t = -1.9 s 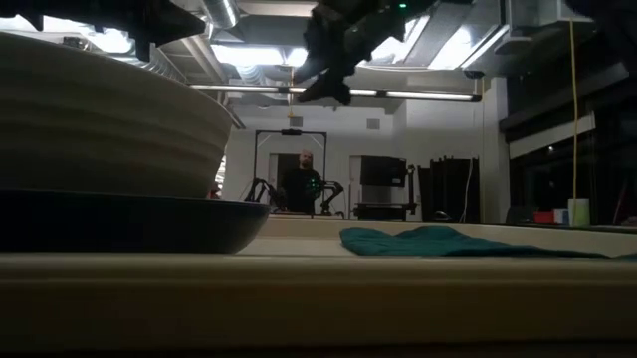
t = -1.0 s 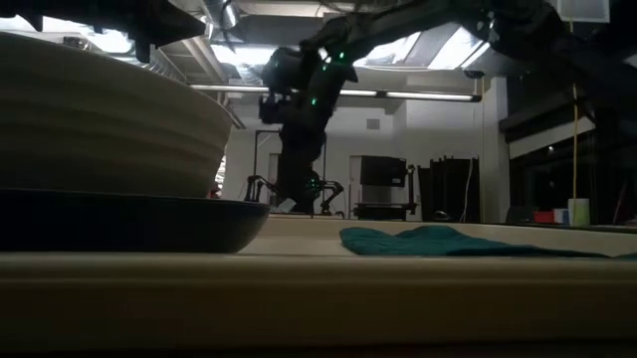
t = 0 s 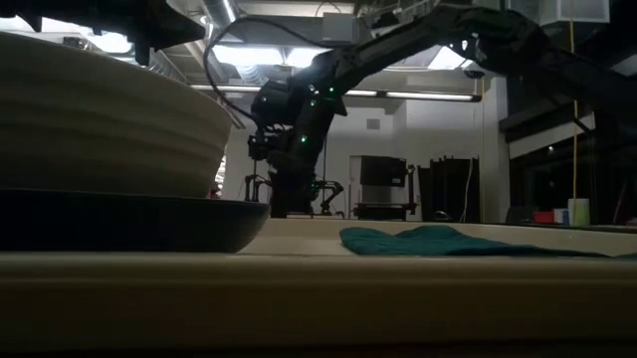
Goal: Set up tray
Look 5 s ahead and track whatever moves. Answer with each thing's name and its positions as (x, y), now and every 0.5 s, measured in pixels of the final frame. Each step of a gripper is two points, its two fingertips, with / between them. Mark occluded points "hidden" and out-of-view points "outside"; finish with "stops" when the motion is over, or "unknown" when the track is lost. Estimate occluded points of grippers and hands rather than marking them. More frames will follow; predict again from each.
orange-handled knife: hidden hidden hidden (297, 213) (323, 117) (351, 31) hidden hidden hidden hidden hidden
robot's left gripper: (205, 36)/(206, 34) (205, 38)/(206, 35) (205, 38)/(206, 35) (204, 36)/(205, 33) (202, 39)/(202, 36) (200, 52)/(200, 50) (200, 53)/(200, 51) (200, 53)/(200, 51) (199, 53)/(200, 51) (197, 58)/(198, 56) (195, 70)/(196, 69)
robot's right gripper: (270, 221)/(275, 221) (270, 232)/(275, 231) (272, 232)/(273, 232) (271, 215)/(272, 215) (278, 113)/(280, 115) (311, 31)/(313, 34) outside outside outside outside outside

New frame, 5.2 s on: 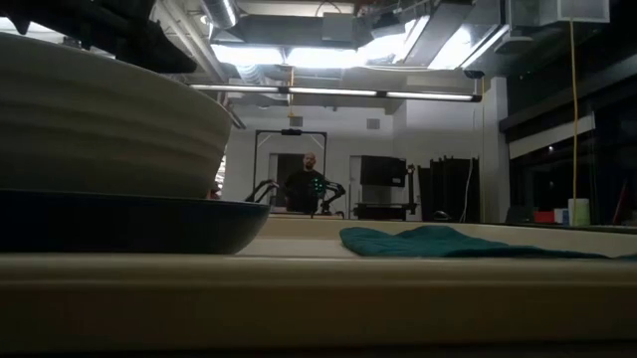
orange-handled knife: hidden hidden (484, 28) (492, 70) (505, 108) (518, 145) (528, 178) (538, 211) (531, 225) (524, 240) (520, 249)
robot's right gripper: outside outside (507, 17)/(508, 24) (469, 80)/(474, 86) (459, 131)/(464, 136) (475, 169)/(483, 174) (486, 217)/(494, 222) (497, 227)/(505, 231) (497, 227)/(505, 231) (496, 226)/(506, 231) (479, 215)/(512, 234)

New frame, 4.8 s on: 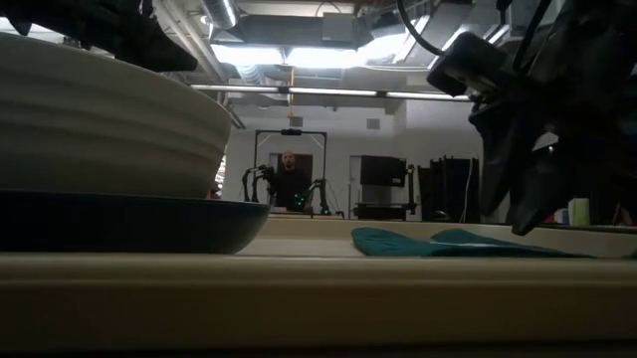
robot's right gripper: (484, 219)/(515, 236) (442, 183)/(470, 205) (416, 148)/(436, 167) (379, 106)/(380, 107) (417, 121)/(417, 121) (419, 179)/(419, 179) (409, 207)/(409, 207) (409, 238)/(409, 238) (406, 237)/(406, 237) (402, 244)/(402, 244) (408, 245)/(408, 245)

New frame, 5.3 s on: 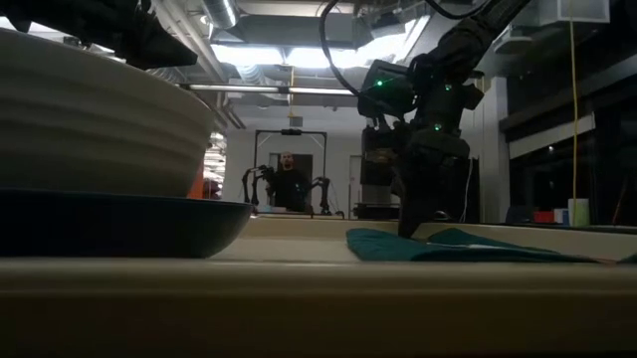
robot's left gripper: (197, 63)/(198, 61) (197, 63)/(198, 61) (197, 63)/(197, 61) (197, 63)/(197, 61) (214, 32)/(215, 30) (217, 32)/(217, 30) (221, 38)/(222, 36) (234, 47)/(235, 45) (235, 102)/(236, 101) (234, 127)/(236, 127) (246, 162)/(249, 161)
robot's right gripper: (400, 241)/(400, 241) (393, 233)/(393, 233) (341, 170)/(341, 170) (299, 107)/(299, 107) (280, 29)/(280, 30) outside (426, 22)/(426, 22) (454, 77)/(454, 77) (458, 90)/(458, 90) (456, 78)/(455, 79) (456, 79)/(455, 80)

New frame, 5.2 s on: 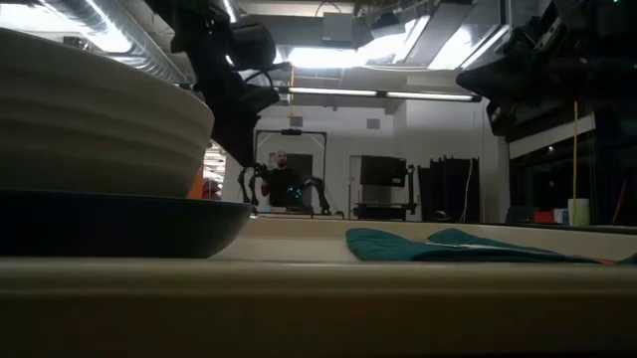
orange-handled utensil: hidden hidden hidden hidden hidden hidden hidden (286, 88) (285, 10) hidden hidden
robot's left gripper: (246, 166)/(249, 165) (239, 172)/(254, 167) (223, 215)/(239, 216) (224, 226)/(238, 228) (227, 224)/(238, 225) (239, 229)/(239, 229) (248, 205)/(249, 205) (307, 80)/(307, 79) (309, 4)/(309, 3) outside outside
robot's right gripper: (456, 79)/(455, 80) (456, 79)/(455, 81) (456, 80)/(455, 81) (456, 80)/(455, 81) (456, 80)/(455, 81) (454, 82)/(454, 83) (454, 82)/(454, 83) (453, 47)/(453, 48) outside outside outside

